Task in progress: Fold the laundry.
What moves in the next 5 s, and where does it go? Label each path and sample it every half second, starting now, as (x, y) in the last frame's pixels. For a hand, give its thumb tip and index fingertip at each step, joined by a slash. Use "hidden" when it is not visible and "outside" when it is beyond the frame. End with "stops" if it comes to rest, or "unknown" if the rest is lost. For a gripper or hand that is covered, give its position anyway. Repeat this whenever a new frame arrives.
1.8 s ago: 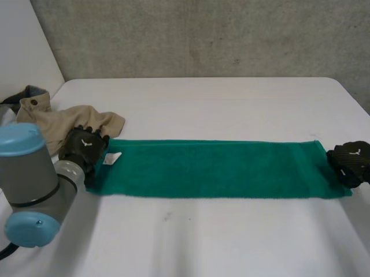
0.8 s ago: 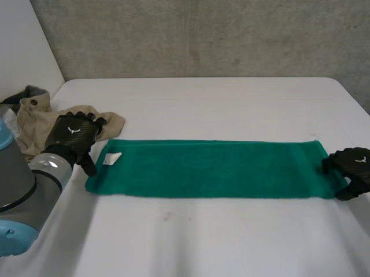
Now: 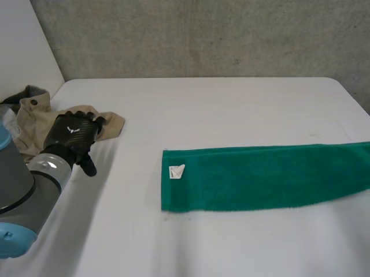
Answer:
green towel: (281, 175) (236, 178) (219, 179) (219, 179) (213, 180) (205, 181) (197, 182) (196, 183) stops
left black-gloved robot hand: (92, 174)/(103, 119) (121, 168)/(136, 112) (154, 179)/(171, 127) (156, 191)/(174, 139) (150, 186)/(167, 130) (156, 174)/(169, 116) (161, 162)/(171, 103) (169, 194)/(176, 139) (177, 189)/(190, 134) (187, 153)/(214, 89) (180, 147)/(205, 82)
right black-gloved robot hand: outside (199, 200)/(158, 166) (254, 198)/(227, 166) (278, 200)/(259, 167) (262, 196)/(241, 158) (248, 185)/(226, 141) (234, 174)/(210, 123) (225, 192)/(204, 148) (227, 195)/(210, 150) (239, 202)/(224, 155) (228, 215)/(214, 169)

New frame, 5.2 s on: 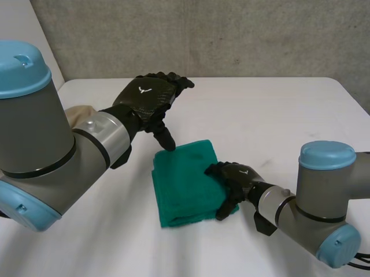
green towel: (194, 184) (212, 157) (313, 117) (350, 111) (350, 116) stops
khaki shorts: (50, 126) (50, 126) (50, 126) (50, 126) (50, 126) (50, 126) (52, 127) (110, 160) (153, 185) (153, 185) (162, 184)
left black-gloved robot hand: (172, 148)/(193, 85) (171, 151)/(192, 89) (171, 155)/(190, 95) (169, 158)/(188, 98) (163, 158)/(182, 97) (82, 117)/(87, 62) (53, 122)/(53, 96) (111, 146)/(122, 104) (115, 167)/(133, 111) (72, 181)/(91, 130) (80, 197)/(99, 149)
right black-gloved robot hand: (220, 217)/(206, 172) (238, 163)/(228, 136) (329, 120)/(330, 101) (364, 118)/(368, 104) outside (240, 123)/(220, 70) (245, 185)/(220, 134) (259, 184)/(235, 131) (248, 195)/(218, 140) (204, 229)/(174, 186) (212, 223)/(192, 192)

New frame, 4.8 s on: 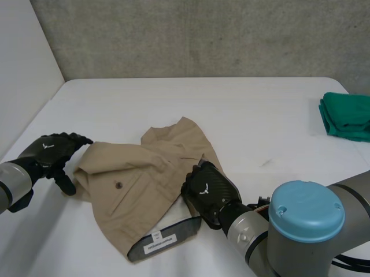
khaki shorts: (153, 185) (176, 182) (198, 179) (208, 156) (198, 104) (193, 136) (191, 174) (191, 175) (188, 172) (182, 164) (176, 156)
left black-gloved robot hand: (72, 193)/(91, 142) (93, 203)/(112, 159) (115, 213)/(132, 176) (128, 219)/(144, 186) outside (115, 103)/(119, 54) (137, 152)/(148, 100) (143, 192)/(154, 138) (130, 185)/(135, 135) (115, 151)/(121, 111) (101, 117)/(106, 88)
right black-gloved robot hand: (201, 218)/(183, 191) (228, 229)/(206, 193) (255, 240)/(229, 196) (288, 197)/(263, 155) (331, 71)/(316, 51) (285, 77)/(273, 44) (267, 150)/(243, 105) (283, 176)/(252, 134) (277, 169)/(249, 128) (264, 146)/(243, 107) (252, 122)/(237, 87)

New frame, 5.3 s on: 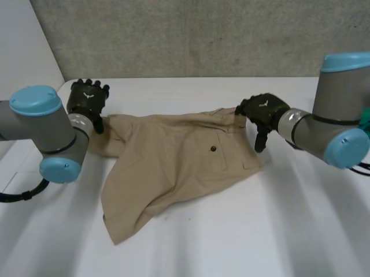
khaki shorts: (166, 162) (166, 162) (166, 160) (175, 144) (184, 128) (195, 122) (205, 142) (209, 152) (210, 149) (211, 145) (213, 141)
left black-gloved robot hand: (100, 131)/(108, 88) (129, 211)/(141, 159) (123, 237)/(131, 192) (106, 162)/(114, 128) (90, 87)/(97, 65) (89, 41)/(95, 23) (120, 124)/(127, 91) (128, 201)/(141, 160) (137, 206)/(147, 170) (136, 182)/(149, 152) (131, 167)/(143, 138)
right black-gloved robot hand: (258, 150)/(237, 111) (257, 194)/(230, 155) (249, 184)/(228, 154) (263, 130)/(246, 104) (278, 77)/(264, 53) (286, 46)/(276, 25) (284, 120)/(268, 94) (287, 188)/(264, 156) (282, 201)/(262, 171) (284, 186)/(267, 158) (288, 170)/(271, 145)

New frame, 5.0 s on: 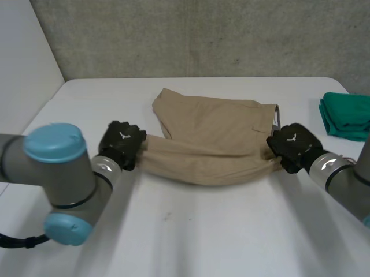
khaki shorts: (213, 141) (210, 158) (208, 175) (207, 179) (210, 164) (210, 158) (203, 161) (195, 163) (187, 165) (187, 185) (187, 185)
left black-gloved robot hand: (131, 167)/(143, 138) (125, 183)/(140, 153) (119, 199)/(137, 167) (118, 232)/(142, 184) (115, 209)/(137, 165) (121, 172)/(138, 137) (122, 179)/(139, 147) (116, 206)/(135, 173) (109, 234)/(130, 199) (99, 223)/(120, 166) (99, 149)/(107, 117)
right black-gloved robot hand: (288, 170)/(271, 145) (292, 200)/(269, 171) (295, 230)/(267, 196) (286, 215)/(268, 189) (300, 179)/(283, 153) (300, 154)/(281, 130) (291, 164)/(270, 140) (288, 184)/(264, 159) (284, 204)/(257, 177) (314, 251)/(271, 220) (294, 223)/(262, 176)

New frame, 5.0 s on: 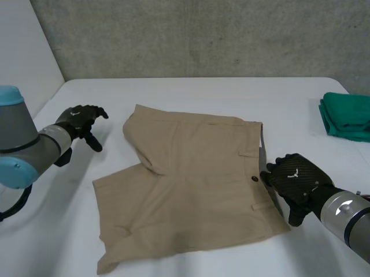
left black-gloved robot hand: (99, 149)/(107, 117) (125, 141)/(132, 118) (147, 130)/(152, 114) (145, 131)/(153, 104) (124, 142)/(130, 122) (145, 146)/(151, 123) (148, 138)/(154, 118) (135, 123)/(140, 105) (119, 146)/(127, 117) (109, 146)/(114, 130) (141, 148)/(148, 129)
right black-gloved robot hand: (294, 223)/(262, 176) (292, 227)/(261, 179) (292, 230)/(261, 181) (291, 234)/(260, 184) (291, 235)/(260, 185) (291, 236)/(260, 186) (291, 237)/(259, 187) (290, 239)/(258, 188) stops

